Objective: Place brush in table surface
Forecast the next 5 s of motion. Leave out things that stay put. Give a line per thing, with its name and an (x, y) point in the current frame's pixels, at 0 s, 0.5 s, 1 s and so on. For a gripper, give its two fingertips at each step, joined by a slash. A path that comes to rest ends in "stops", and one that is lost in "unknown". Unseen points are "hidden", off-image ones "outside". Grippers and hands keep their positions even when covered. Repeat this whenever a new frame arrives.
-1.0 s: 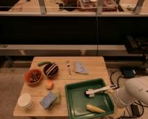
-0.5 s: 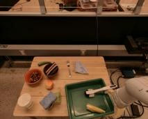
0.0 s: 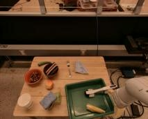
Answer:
white dish brush with dark bristles: (100, 91) (100, 91) (100, 91) (100, 91) (100, 91) (100, 91) (100, 91) (100, 91) (101, 92) (103, 90) (105, 83)
robot's right gripper: (114, 114)/(106, 93) (114, 114)/(106, 93) (114, 114)/(106, 93) (114, 114)/(106, 93) (114, 114)/(106, 93) (107, 104)/(99, 85) (104, 105)/(96, 87) (100, 99)/(95, 85) (98, 96)/(95, 90) (100, 93)/(98, 89) (104, 87)/(102, 82)

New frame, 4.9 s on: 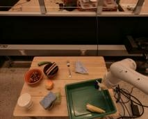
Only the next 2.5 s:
white dish brush with dark bristles: (106, 86) (104, 73) (98, 61) (93, 60) (93, 66) (93, 72)
robot's right gripper: (103, 89)/(101, 84) (102, 75)/(100, 71) (97, 63)/(95, 60) (93, 66)/(91, 56) (91, 74)/(90, 62) (91, 72)/(89, 61)

